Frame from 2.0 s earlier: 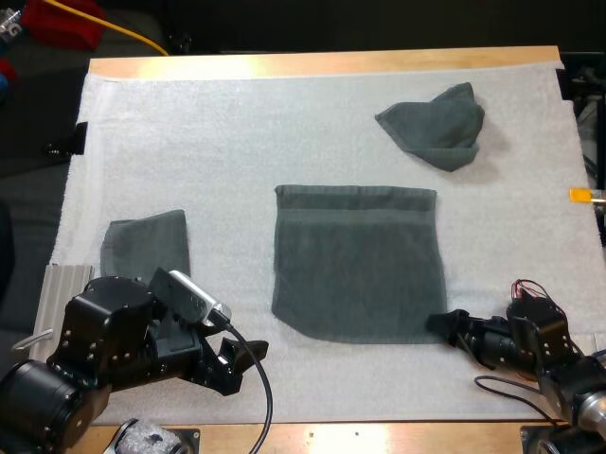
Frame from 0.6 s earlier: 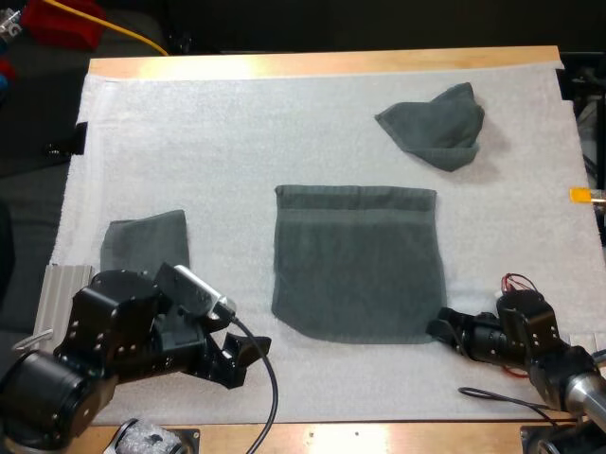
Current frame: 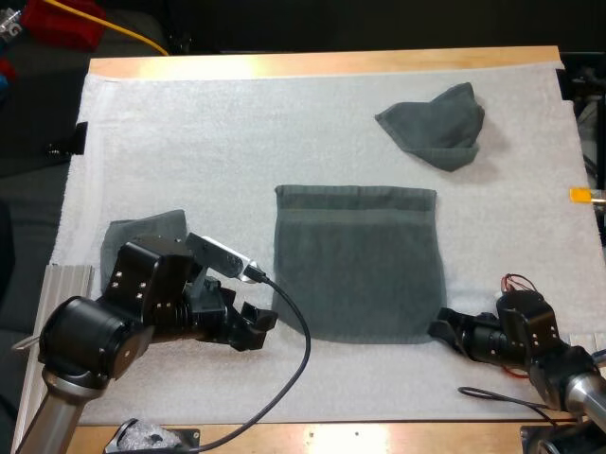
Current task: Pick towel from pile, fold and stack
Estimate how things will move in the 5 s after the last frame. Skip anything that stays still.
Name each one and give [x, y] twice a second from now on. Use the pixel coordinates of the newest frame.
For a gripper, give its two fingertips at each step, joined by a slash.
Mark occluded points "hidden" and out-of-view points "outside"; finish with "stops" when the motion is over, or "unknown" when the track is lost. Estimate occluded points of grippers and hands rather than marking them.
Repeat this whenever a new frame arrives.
robot's left gripper: [241, 298]/[281, 310] [250, 312]/[288, 322] [247, 310]/[284, 314] [246, 297]/[277, 293] [264, 289]/[291, 284] [272, 293]/[298, 286] [294, 297]/[316, 292] [301, 321]/[325, 315] [295, 331]/[320, 325] [292, 329]/[304, 328] [289, 326]/[289, 326]

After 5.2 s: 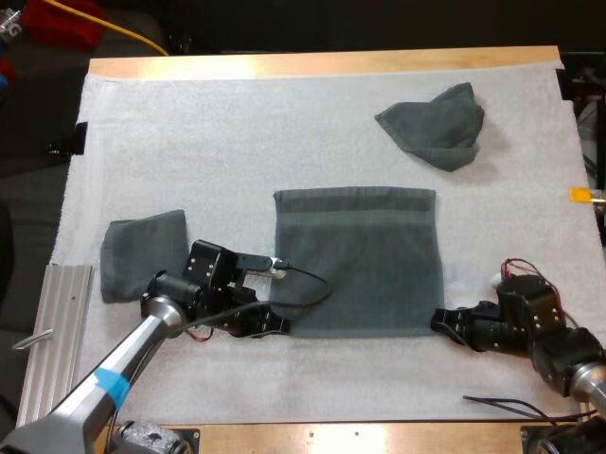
dark gray towel: [357, 264] [353, 288] [350, 307] [348, 311] [348, 298] [348, 286] [348, 280] [347, 274] [347, 271] stops
robot's left gripper: [287, 321]/[287, 321] [284, 342]/[284, 342] [280, 372]/[280, 372] [283, 367]/[283, 367] [288, 338]/[288, 338] [290, 304]/[290, 304] [298, 275]/[298, 275] [292, 257]/[292, 257] [285, 255]/[285, 255] [280, 256]/[283, 254] [283, 241]/[304, 224]
robot's right gripper: [439, 318]/[439, 318] [440, 335]/[441, 335] [439, 362]/[439, 361] [438, 360]/[438, 360] [431, 326]/[431, 326] [426, 288]/[427, 288] [418, 258]/[418, 258] [425, 238]/[425, 239] [425, 241]/[426, 241] [422, 239]/[423, 239] [403, 211]/[430, 215]

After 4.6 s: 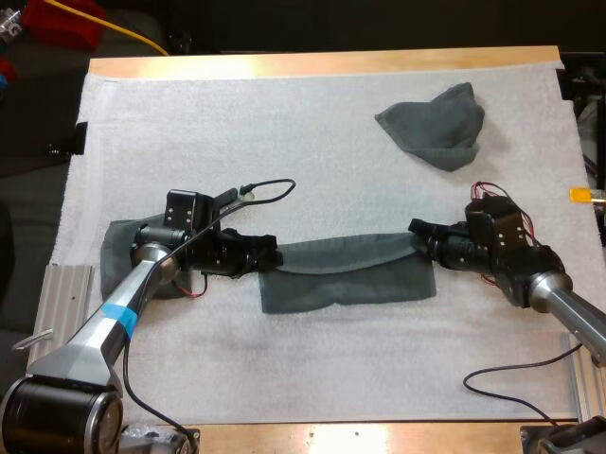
robot's left gripper: [277, 258]/[287, 250] [285, 235]/[305, 218] [294, 237]/[311, 221] [287, 235]/[305, 224] [251, 273]/[280, 269] [224, 303]/[257, 305] [206, 308]/[242, 313] [206, 303]/[242, 308] stops
robot's right gripper: [420, 235]/[422, 236] [401, 203]/[429, 206] [395, 199]/[421, 200] [401, 223]/[429, 222] [421, 240]/[452, 235] [437, 267]/[470, 258] [457, 275]/[494, 265] [477, 268]/[515, 257] [481, 256]/[515, 246] [454, 259]/[480, 251] [436, 259]/[456, 257]

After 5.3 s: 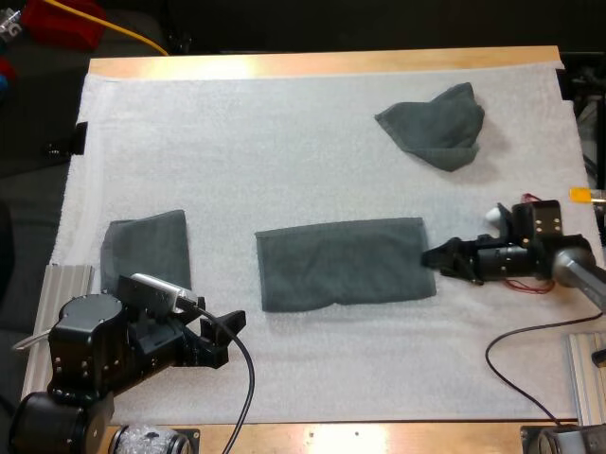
dark gray towel: [345, 264] [345, 264] [352, 265] [379, 267] [399, 267] [380, 266] [367, 268] [363, 269] stops
robot's left gripper: [210, 304]/[244, 310] [212, 305]/[246, 311] [214, 307]/[248, 313] [214, 307]/[248, 313] [219, 309]/[251, 316] [220, 309]/[252, 317] stops
robot's right gripper: [426, 262]/[445, 262] [396, 265]/[416, 266] [409, 266]/[411, 267] [452, 275]/[453, 275] [466, 258]/[468, 258] [403, 258]/[405, 258] [366, 266]/[367, 266] [352, 269]/[353, 269] [316, 265]/[336, 265] [306, 283]/[326, 281] [311, 270]/[334, 264]

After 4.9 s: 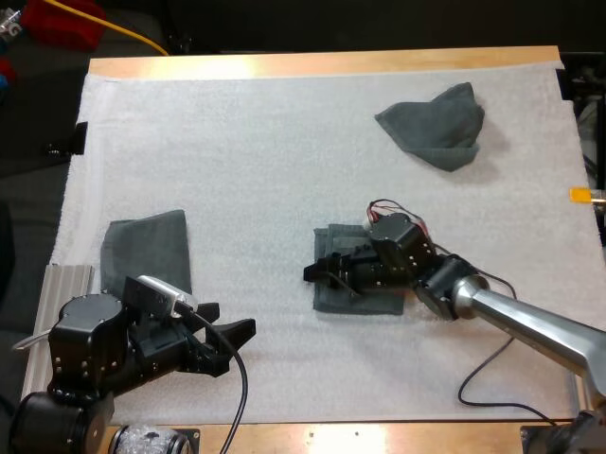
robot's left gripper: [223, 311]/[254, 319] [223, 311]/[254, 319] [222, 310]/[255, 319] [232, 277]/[264, 283] [254, 247]/[285, 243] [276, 256]/[302, 246] [295, 273]/[321, 259] [314, 275]/[342, 261] [335, 275]/[365, 258] [344, 280]/[374, 264] [357, 276]/[361, 274]
robot's right gripper: [307, 272]/[327, 268] [340, 280]/[374, 265] [367, 284]/[403, 266] [383, 291]/[420, 271] stops

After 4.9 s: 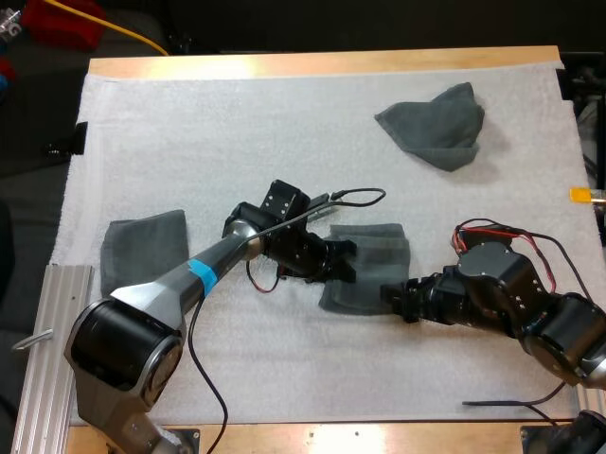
dark gray towel: [366, 270] [348, 270] [281, 242] [224, 234] [166, 236] [158, 240] [148, 246] [138, 252] stops
robot's left gripper: [355, 277]/[364, 273] [340, 271]/[342, 270] [278, 237]/[280, 236] [223, 228]/[225, 227] [164, 229]/[166, 228] [149, 231]/[152, 230] [125, 242]/[132, 240] [97, 247]/[137, 237] [95, 240]/[139, 230] [110, 235]/[156, 228] [124, 262]/[167, 255]

